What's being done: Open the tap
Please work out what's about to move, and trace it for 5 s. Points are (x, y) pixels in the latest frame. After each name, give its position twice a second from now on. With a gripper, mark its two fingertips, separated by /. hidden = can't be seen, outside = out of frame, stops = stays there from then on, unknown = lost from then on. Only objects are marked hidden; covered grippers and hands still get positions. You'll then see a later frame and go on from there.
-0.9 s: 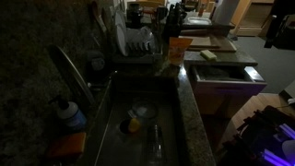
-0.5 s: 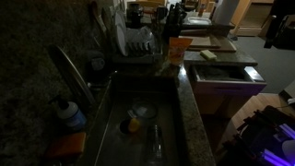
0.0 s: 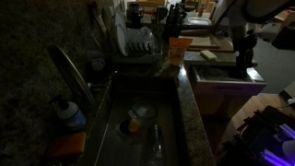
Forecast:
black robot gripper: (242, 79)/(239, 75) (219, 104)/(215, 98) (209, 99)/(205, 94) (199, 93)/(197, 88) (188, 90)/(186, 84) (172, 97)/(171, 90) (158, 105)/(157, 97) (143, 110)/(143, 100) (125, 97)/(128, 89) (113, 85)/(116, 79) (110, 85)/(114, 78)

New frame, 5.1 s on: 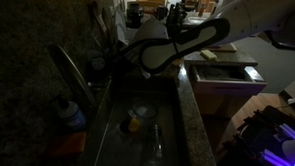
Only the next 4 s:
metal tap handle: (107, 81) (107, 81) (106, 81) (106, 81) (100, 80) (96, 80) stops
black robot gripper: (111, 85)/(114, 78) (112, 95)/(116, 87) (110, 95)/(113, 87) (107, 94)/(110, 85) (97, 84)/(101, 79) (90, 80)/(95, 75) (92, 80)/(97, 74) (93, 80)/(97, 74) (99, 80)/(103, 74)

